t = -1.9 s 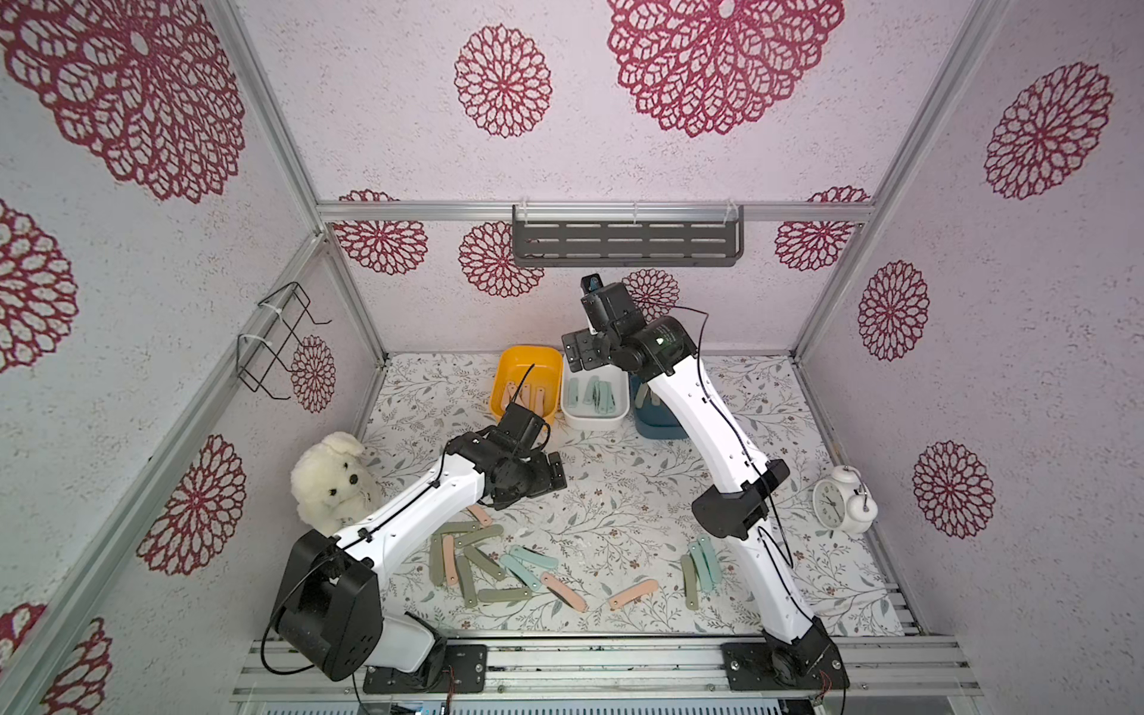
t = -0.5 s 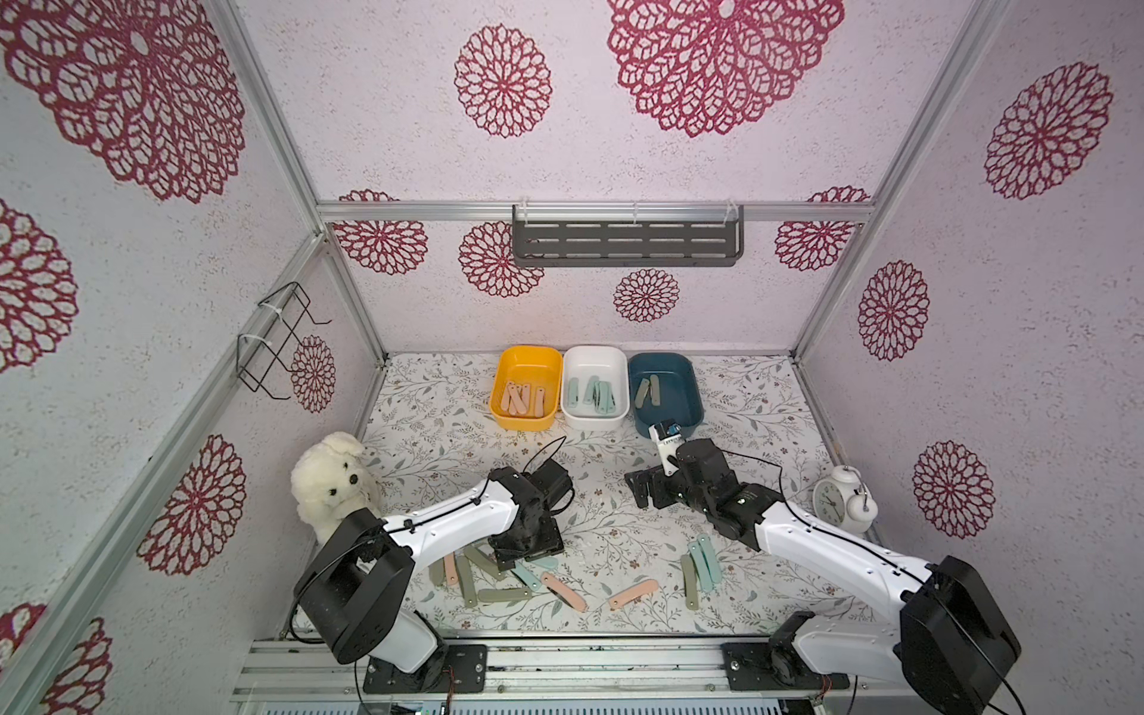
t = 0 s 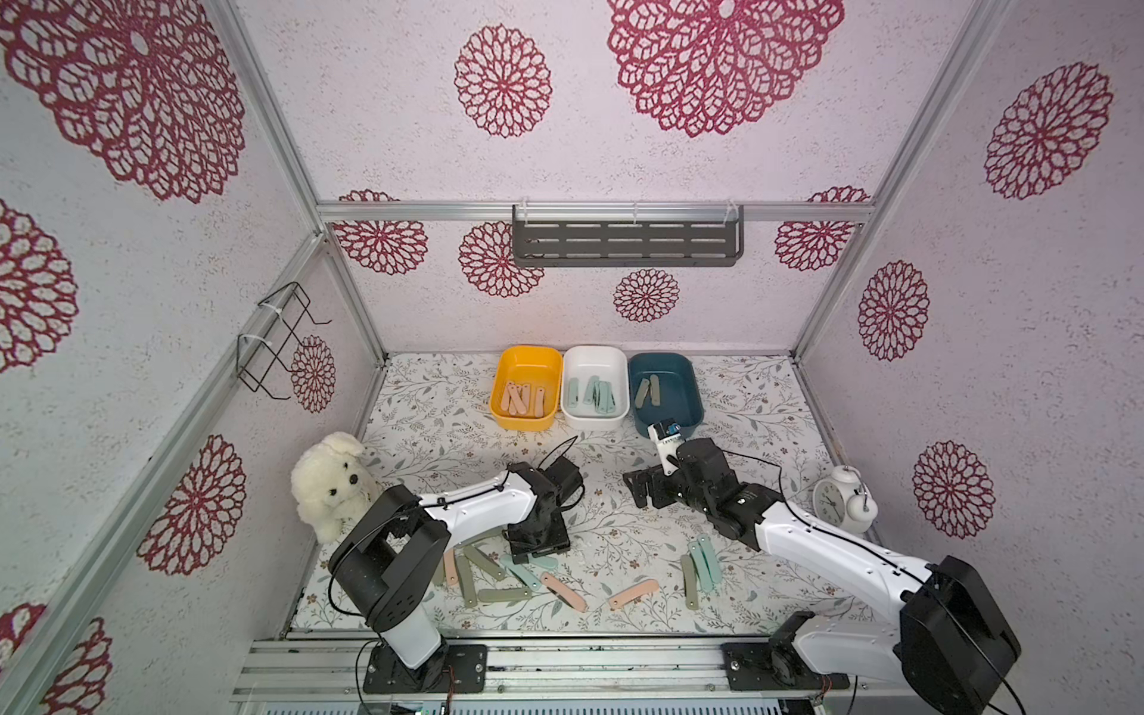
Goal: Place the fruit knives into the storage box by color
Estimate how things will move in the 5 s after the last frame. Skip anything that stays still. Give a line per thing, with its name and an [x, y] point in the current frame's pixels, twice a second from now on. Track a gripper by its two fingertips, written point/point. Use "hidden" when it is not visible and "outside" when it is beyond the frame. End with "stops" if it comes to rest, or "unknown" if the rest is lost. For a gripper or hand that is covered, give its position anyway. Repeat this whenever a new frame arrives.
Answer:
mint green fruit knife: [536, 559] [538, 559] [539, 557] [540, 554] hidden hidden hidden hidden [459, 442] [459, 451] [461, 463]
left gripper: [518, 561]/[563, 552] [513, 563]/[565, 554] [522, 559]/[562, 554] [531, 556]/[560, 554] [540, 510]/[567, 508] [541, 467]/[568, 465] [499, 447]/[526, 442] [486, 434]/[508, 424] [473, 422]/[490, 407] [464, 434]/[483, 419] [458, 460]/[484, 446]
right gripper: [636, 506]/[624, 474] [633, 508]/[620, 477] [634, 508]/[621, 477] [635, 508]/[622, 477] [636, 492]/[625, 462] [637, 480]/[626, 450] [626, 484]/[617, 456] [598, 483]/[587, 456] [571, 481]/[557, 456] [562, 485]/[548, 460] [566, 490]/[553, 465]

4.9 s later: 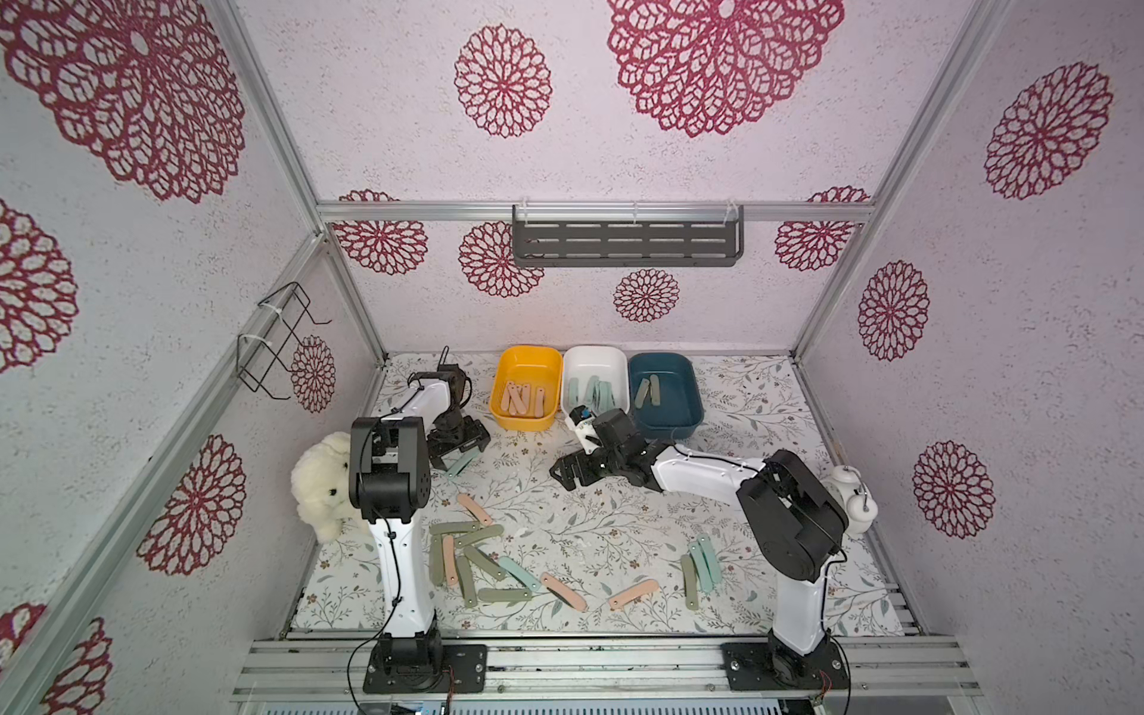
mint green fruit knife: [459, 463] [468, 464] [476, 465] [479, 469] [488, 463] [515, 441] [556, 414] [595, 397] [597, 402] hidden hidden
left gripper: [458, 458]/[483, 443] [461, 470]/[489, 457] [465, 462]/[487, 455] [467, 462]/[485, 457] [478, 456]/[492, 452] [505, 433]/[520, 431] [547, 409]/[561, 408] [585, 395]/[600, 392] [598, 402]/[611, 391] [627, 416]/[627, 384] [626, 425]/[626, 393]
right gripper: [565, 490]/[552, 465] [568, 493]/[555, 466] [568, 493]/[556, 467] [568, 493]/[556, 467] [576, 490]/[564, 463] [599, 480]/[588, 452] [628, 480]/[620, 451] [657, 503]/[656, 472] [676, 537]/[680, 508] [699, 576]/[708, 554] [690, 577]/[701, 561]

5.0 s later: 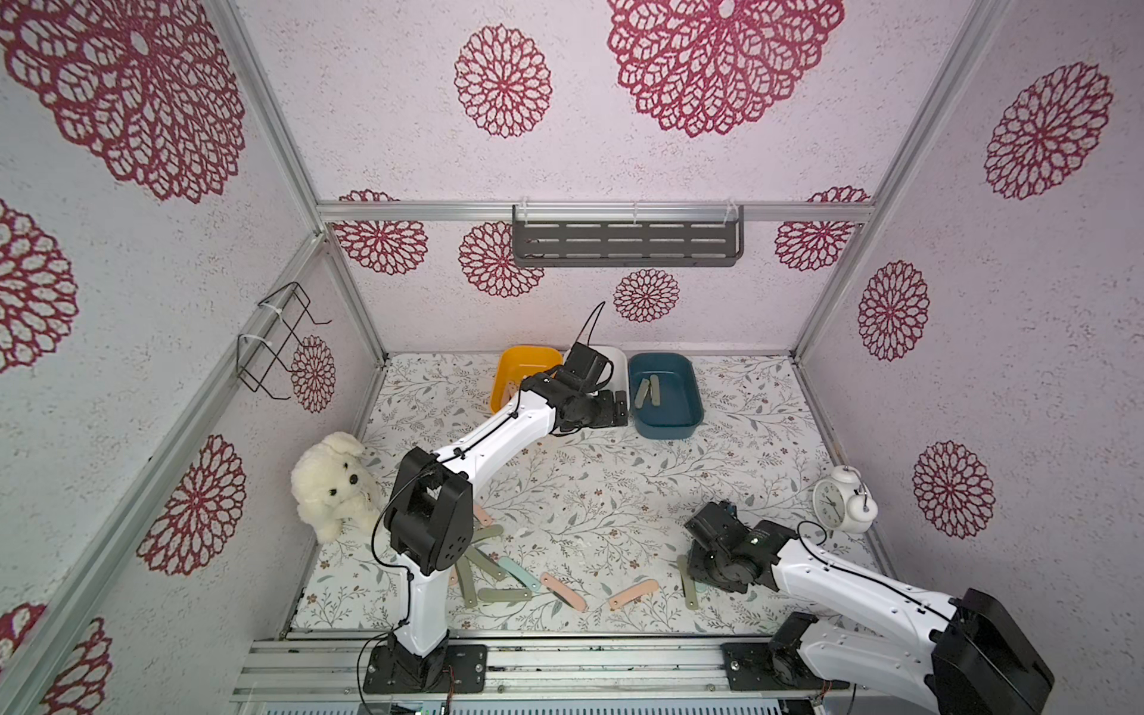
mint green fruit knife: hidden [693, 570] [688, 557] [683, 543] hidden hidden hidden hidden hidden hidden hidden
left gripper: [626, 425]/[626, 393] [626, 425]/[626, 393] [621, 426]/[620, 395] [617, 427]/[615, 397] [611, 429]/[610, 397] [608, 427]/[604, 395] [599, 423]/[595, 391] [593, 412]/[590, 380] [586, 404]/[582, 374] [582, 405]/[576, 374] [581, 412]/[576, 380]
right gripper: [690, 577]/[701, 561] [685, 570]/[703, 572] [680, 554]/[697, 557] [676, 538]/[692, 542] [676, 554]/[692, 558] [672, 554]/[688, 558] [663, 540]/[679, 544] [651, 518]/[667, 521] [633, 487]/[649, 488] [610, 438]/[624, 440] [604, 420]/[619, 422]

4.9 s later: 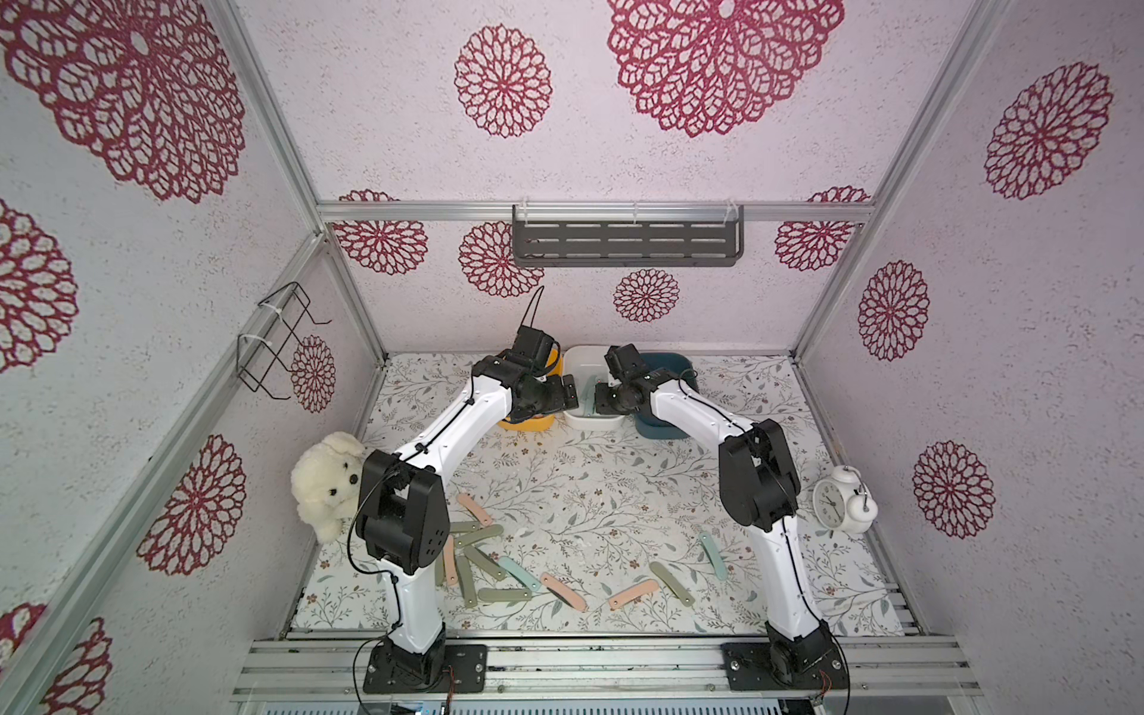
left gripper: [577, 408]/[572, 375] [594, 431]/[591, 399] [611, 455]/[609, 423] [624, 473]/[624, 441] [624, 471]/[623, 437] [623, 466]/[621, 433] [620, 463]/[618, 430] [616, 463]/[614, 431] [612, 464]/[608, 432] [602, 457]/[597, 426] [592, 443]/[585, 413]
right gripper: [597, 409]/[611, 411] [634, 464]/[651, 467] [671, 519]/[690, 523] [701, 565]/[722, 570] [702, 571]/[722, 574] [706, 567]/[723, 572] [705, 560]/[721, 566] [702, 561]/[718, 565] [701, 566]/[717, 570] [693, 554]/[709, 559] [672, 522]/[688, 525]

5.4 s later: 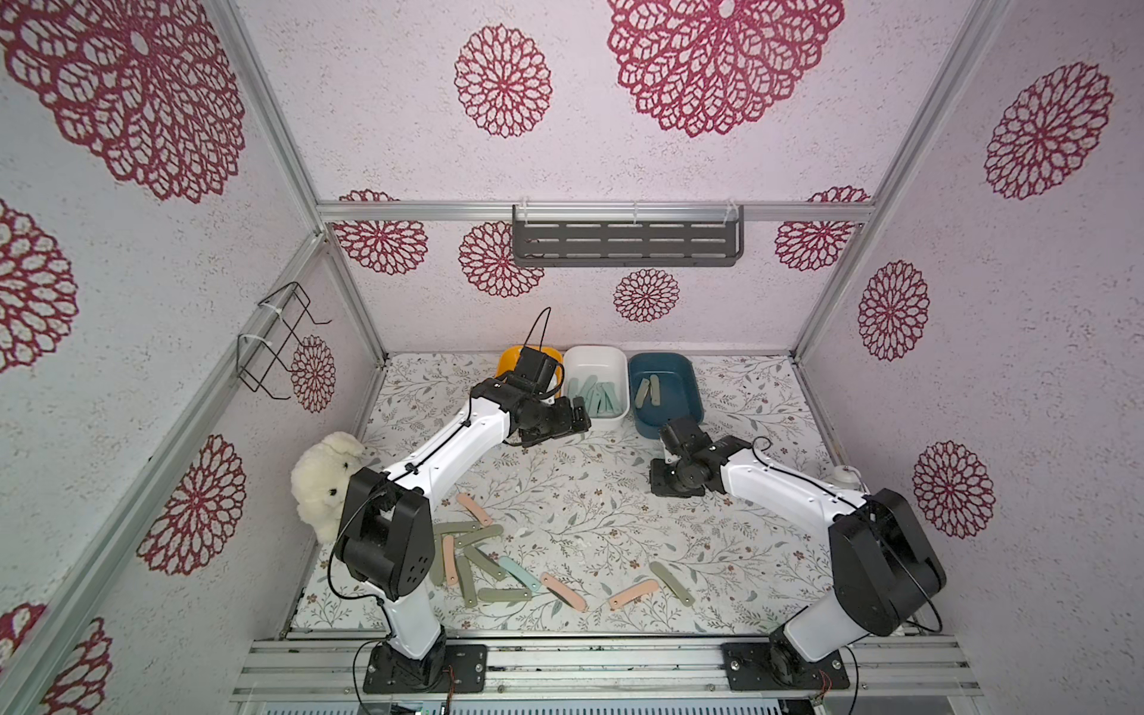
olive green fruit knife: [672, 583] [672, 583] [672, 583] [672, 583] [672, 583] [672, 583] [672, 583] [674, 574] [677, 519] [672, 445] [662, 395]
left gripper: [590, 427]/[581, 397] [577, 420]/[568, 390] [574, 418]/[565, 390] [574, 425]/[565, 395] [601, 475]/[595, 443] [607, 486]/[602, 452] [605, 484]/[601, 450] [600, 479]/[597, 445] [599, 469]/[596, 435] [594, 453]/[590, 421] [587, 449]/[582, 418]
right gripper: [652, 492]/[669, 493] [611, 429]/[626, 431] [592, 409]/[606, 411] [606, 420]/[601, 391] [676, 552]/[669, 522] [679, 606]/[677, 576] [665, 595]/[684, 589] [666, 575]/[683, 575] [669, 518]/[684, 518] [665, 442]/[679, 442] [655, 390]/[669, 391]

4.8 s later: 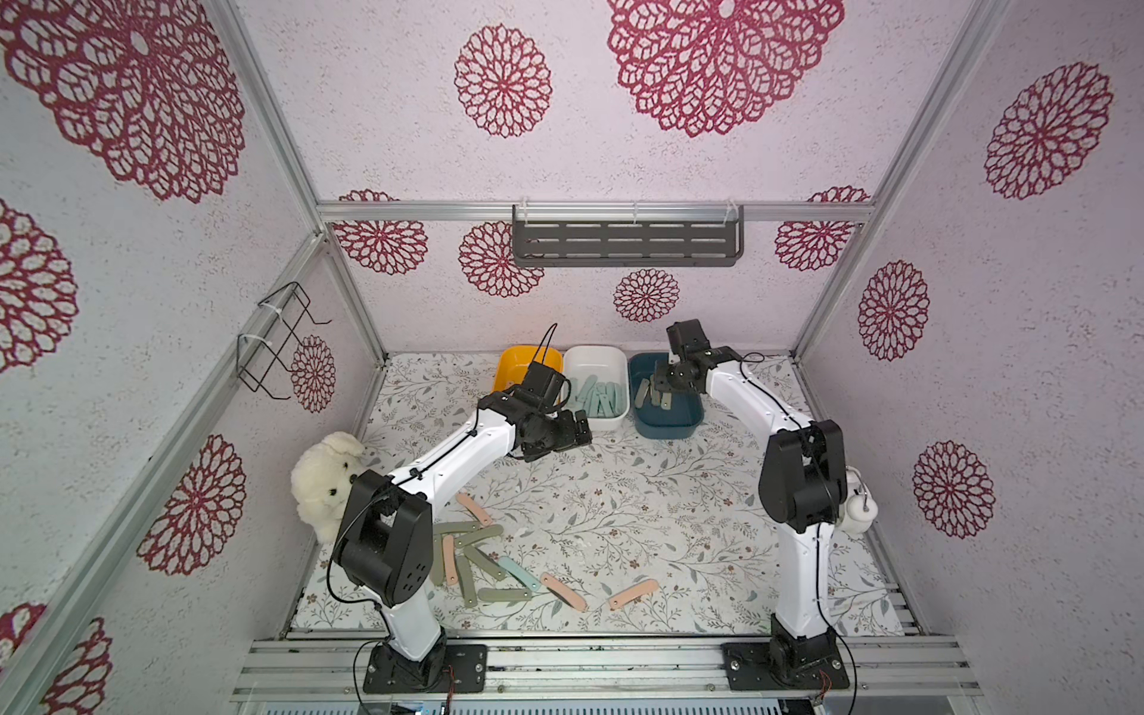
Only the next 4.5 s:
pink fruit knife: [565, 592] [565, 592] [565, 592] [565, 592] [565, 592] [565, 592] [567, 590] [565, 591] [565, 563] [552, 490]
left gripper: [590, 442]/[584, 411] [583, 460]/[578, 430] [576, 483]/[572, 450] [594, 568]/[594, 533] [540, 588]/[590, 581] [531, 597]/[576, 590] [556, 574]/[576, 574] [557, 577]/[574, 577] [557, 548]/[573, 548] [544, 478]/[560, 478]
right gripper: [660, 388]/[674, 390] [651, 394]/[662, 391] [651, 404]/[649, 377] [660, 484]/[654, 452] [660, 481]/[656, 447] [656, 483]/[652, 450] stops

